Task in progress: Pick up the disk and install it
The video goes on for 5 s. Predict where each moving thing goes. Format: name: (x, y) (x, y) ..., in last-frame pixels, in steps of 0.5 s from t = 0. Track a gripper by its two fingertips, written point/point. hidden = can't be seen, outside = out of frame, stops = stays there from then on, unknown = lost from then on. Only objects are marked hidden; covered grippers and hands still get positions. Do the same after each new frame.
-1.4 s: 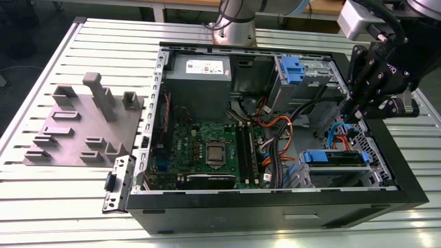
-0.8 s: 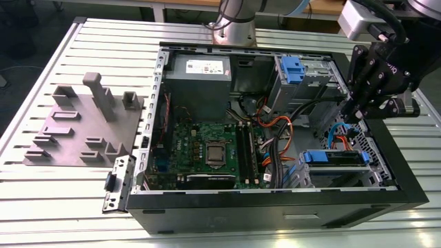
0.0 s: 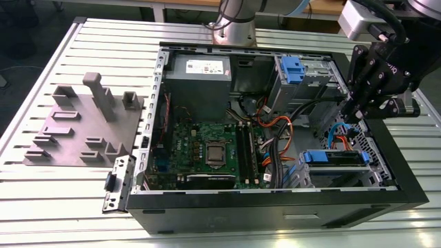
gripper: (348, 114)/(351, 121) (350, 114)/(353, 121) (351, 114)/(354, 121) (351, 114)/(354, 121) (352, 116)/(355, 123) (352, 117)/(356, 124) (351, 119)/(355, 127) (351, 120)/(355, 127) (351, 121)/(354, 129) (350, 123)/(354, 131) (349, 126)/(353, 133)

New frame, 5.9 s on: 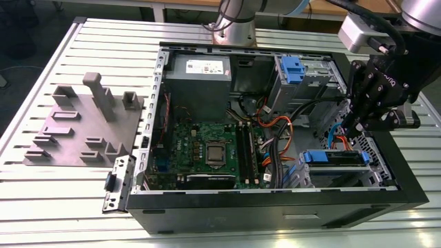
gripper: (348, 127)/(352, 134) (349, 129)/(351, 133) (348, 130)/(350, 133) (346, 132)/(347, 135) (343, 134)/(345, 137) (342, 135)/(344, 138) (343, 135)/(344, 138) (342, 138)/(343, 141) (342, 141)/(343, 144) (340, 142)/(342, 145) (339, 143)/(340, 146)

